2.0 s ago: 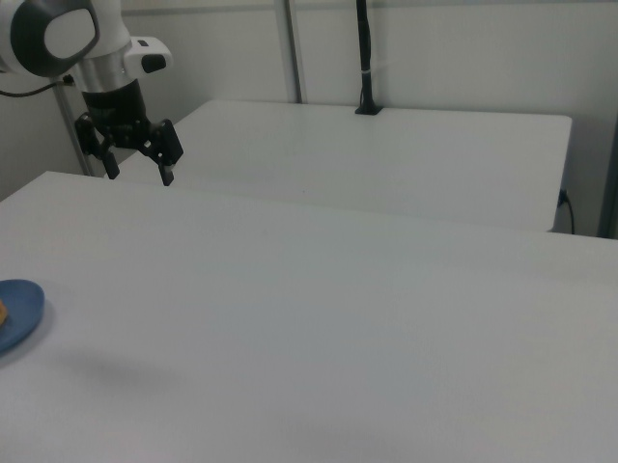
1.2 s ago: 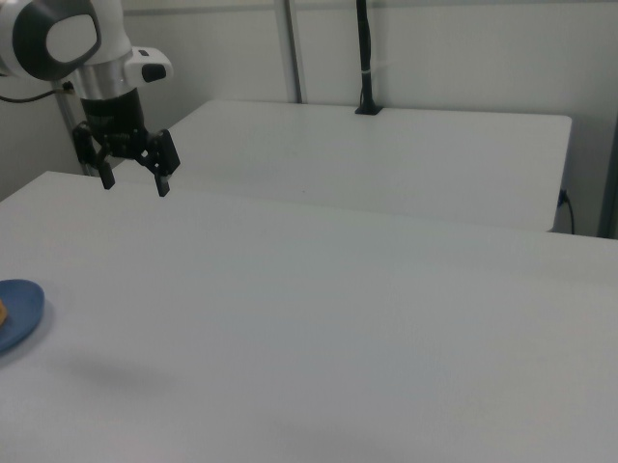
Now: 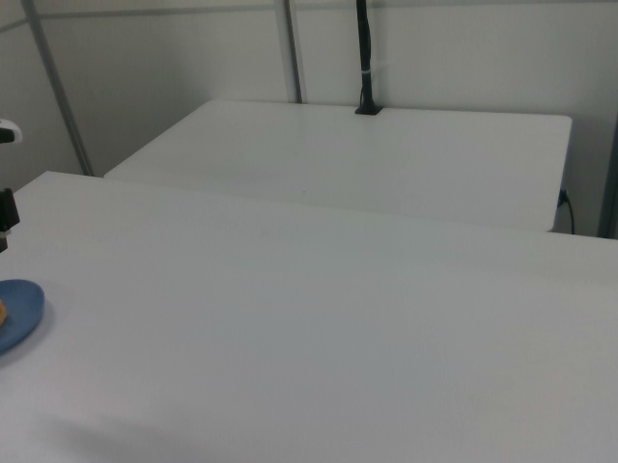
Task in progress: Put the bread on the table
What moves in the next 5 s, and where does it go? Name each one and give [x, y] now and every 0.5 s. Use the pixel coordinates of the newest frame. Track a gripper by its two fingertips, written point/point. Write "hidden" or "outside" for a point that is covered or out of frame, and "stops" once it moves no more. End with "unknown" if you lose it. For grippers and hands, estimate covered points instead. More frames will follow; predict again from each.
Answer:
golden braided bread: [2, 313] [2, 313] [2, 314] [1, 317] [1, 319] [3, 318] [4, 317] [5, 316] [7, 314] [12, 314] [15, 307]
gripper: [6, 252]/outside outside [2, 293]/outside [6, 308]/outside [9, 318]/outside outside outside outside outside [5, 310]/[4, 310] [9, 303]/[9, 303]

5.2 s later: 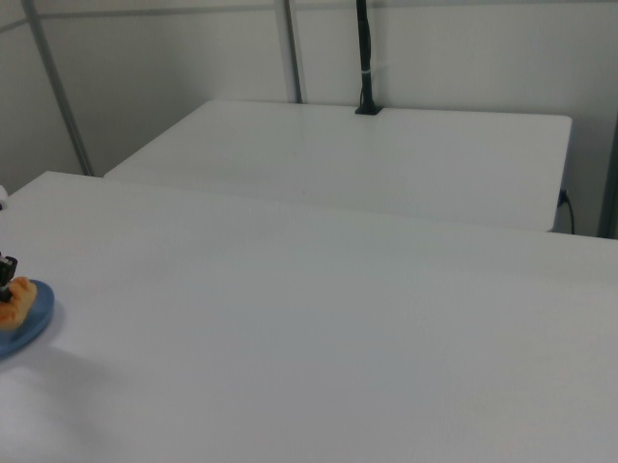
golden braided bread: [15, 304] [34, 298] [52, 292] [93, 294] [139, 298] [188, 306] [247, 325] [307, 364] [367, 408] stops
gripper: [10, 300]/[9, 300] [21, 295]/[21, 295] [43, 288]/[42, 288] [80, 288]/[80, 288] [129, 292]/[128, 292] [181, 297]/[180, 297] [242, 315]/[242, 315] [304, 345]/[303, 345] [370, 396]/[368, 395] [386, 410]/[374, 408] [408, 396]/[353, 382]

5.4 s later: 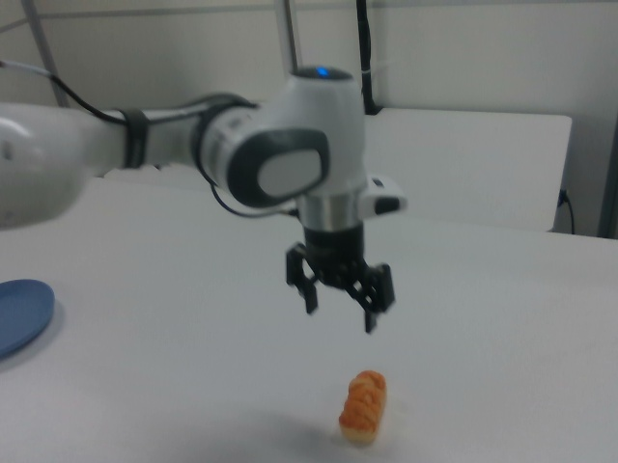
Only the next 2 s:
gripper: [378, 337]/[324, 321] [260, 232]/[210, 210] [159, 187]/[118, 166] [139, 196]/[96, 183] [166, 191]/[120, 181]

